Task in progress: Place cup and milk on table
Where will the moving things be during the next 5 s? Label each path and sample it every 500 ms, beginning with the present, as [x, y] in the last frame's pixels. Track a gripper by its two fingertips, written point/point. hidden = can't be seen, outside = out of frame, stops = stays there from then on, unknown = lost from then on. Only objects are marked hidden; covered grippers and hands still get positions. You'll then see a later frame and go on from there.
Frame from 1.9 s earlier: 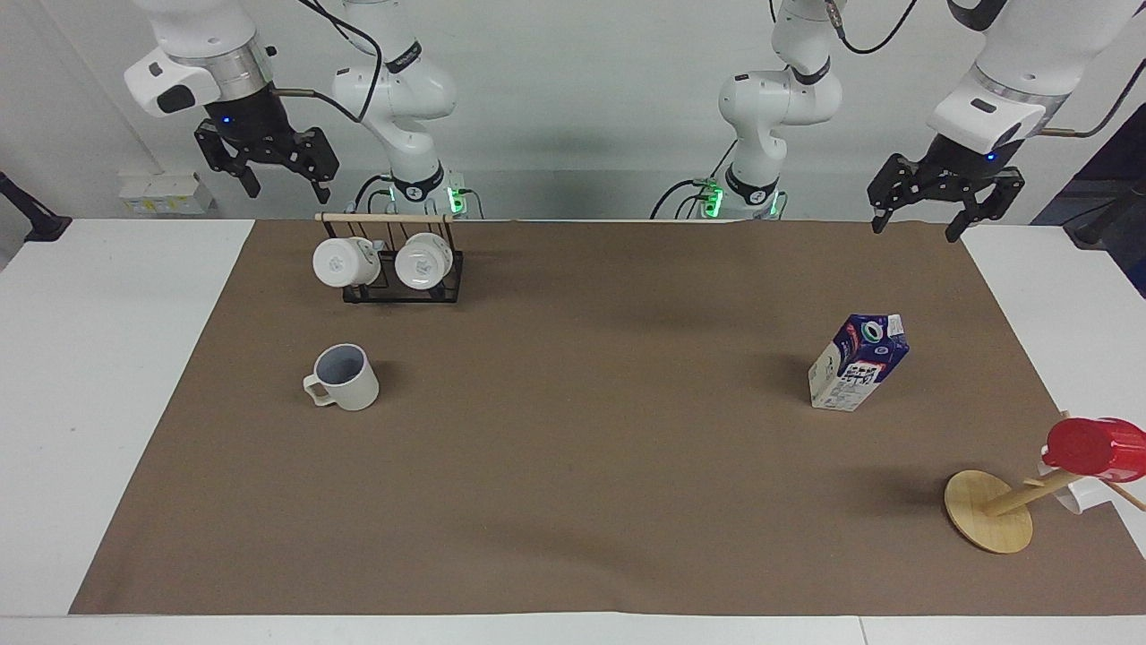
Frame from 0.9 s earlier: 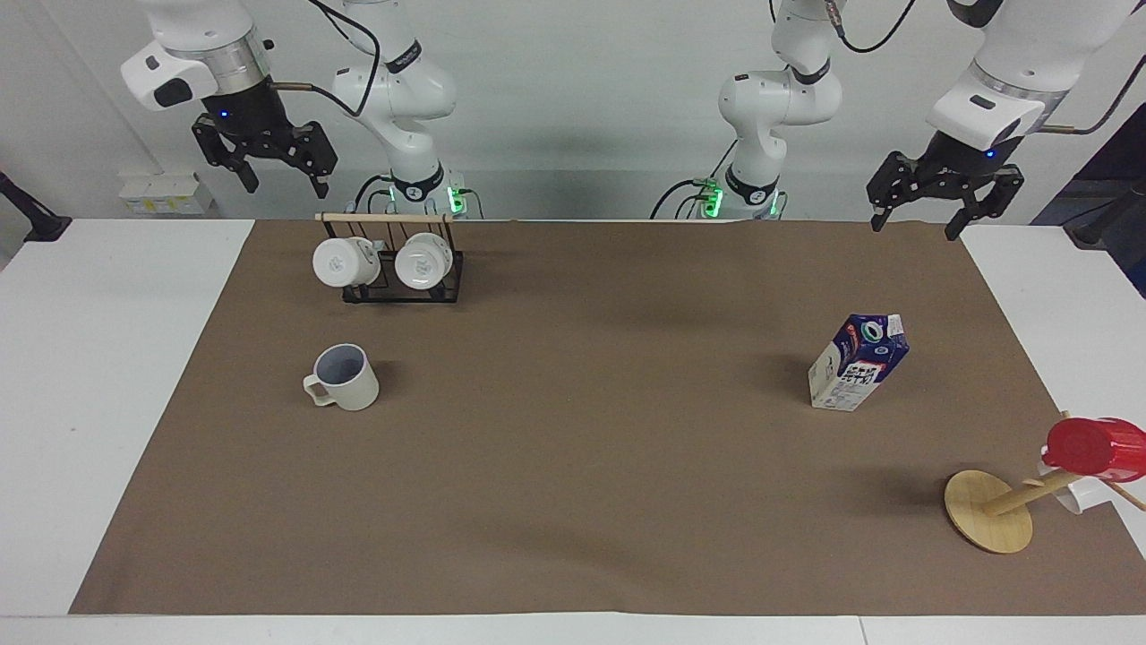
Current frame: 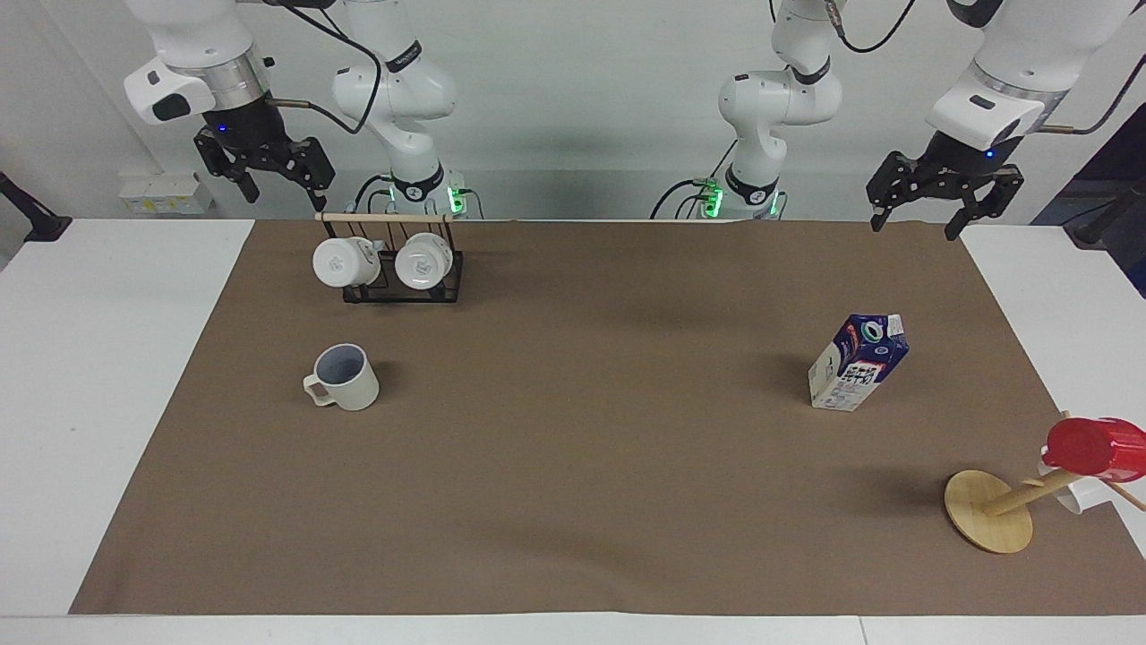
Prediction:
white mug with dark interior: [342, 376] [342, 376] [342, 376] [342, 376] [342, 376] [342, 378] [347, 369] [390, 362] [444, 352] [505, 345] [546, 347]
robot's right gripper: [255, 198]/[318, 206] [279, 253]/[338, 260] [316, 328]/[370, 333] [332, 350]/[383, 354] [343, 365]/[389, 368] [362, 369]/[373, 370] [370, 364]/[373, 363] [405, 348]/[408, 347] [474, 334]/[477, 333] [531, 325]/[534, 324] [574, 330]/[576, 329]

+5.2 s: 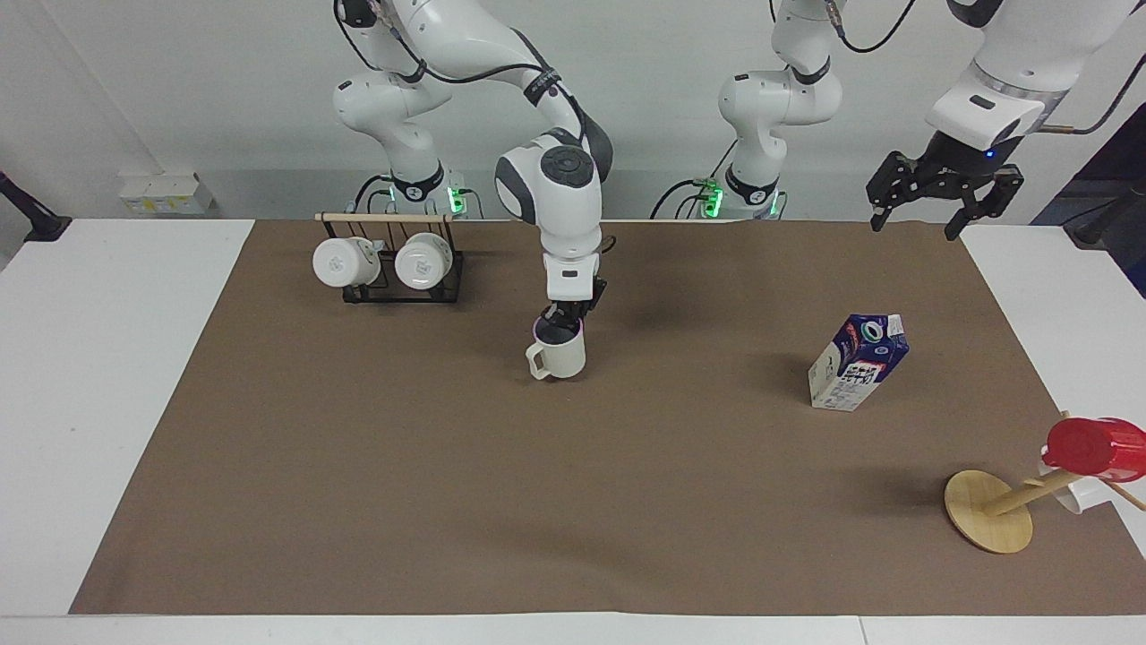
blue and white milk carton: [858, 362] [858, 362] [858, 362] [858, 362] [858, 362] [858, 362] [858, 362] [859, 364] [850, 361] [752, 351] [663, 349]
robot's left gripper: [880, 227]/[949, 234] [880, 227]/[949, 234] [887, 232]/[958, 239] [890, 244]/[960, 250] [885, 299]/[951, 305] [875, 338]/[935, 344] [853, 345]/[910, 351] [857, 349]/[895, 353] [855, 341]/[884, 344] [747, 325]/[776, 328] [658, 328]/[685, 329]
robot's right gripper: [575, 333]/[577, 331] [583, 333]/[584, 332] [582, 335]/[583, 333] [584, 337]/[585, 336] [577, 343]/[602, 323] [551, 303]/[592, 277] [456, 289]/[510, 272] [357, 291]/[416, 285] [300, 280]/[360, 282] [267, 230]/[330, 236] [233, 198]/[295, 209]

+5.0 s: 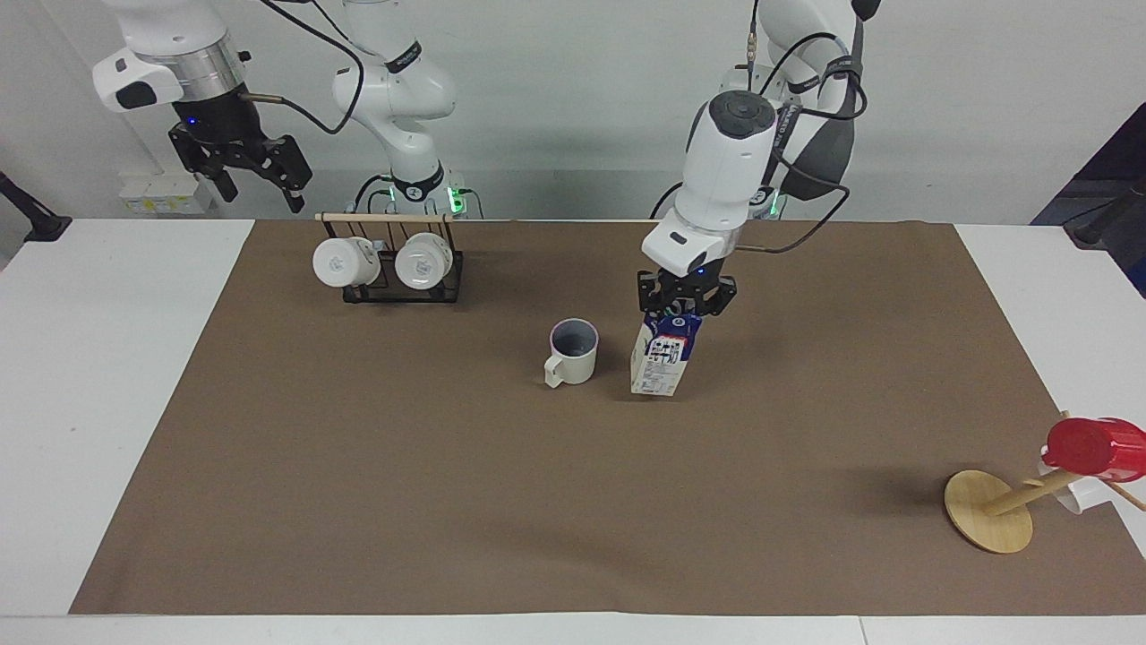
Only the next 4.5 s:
blue and white milk carton: [664, 349] [644, 351] stops
robot's left gripper: [662, 327]/[689, 328] [634, 335]/[661, 337] [625, 333]/[668, 334] [645, 311]/[701, 313] [736, 275]/[797, 277] [848, 244]/[915, 248] [870, 214]/[938, 217] stops
robot's right gripper: [232, 198]/[295, 209] [240, 202]/[302, 212] [238, 210]/[300, 220] [243, 193]/[306, 202] [245, 192]/[307, 201] [249, 182]/[311, 190] [246, 175]/[309, 183] [246, 175]/[309, 183] stops

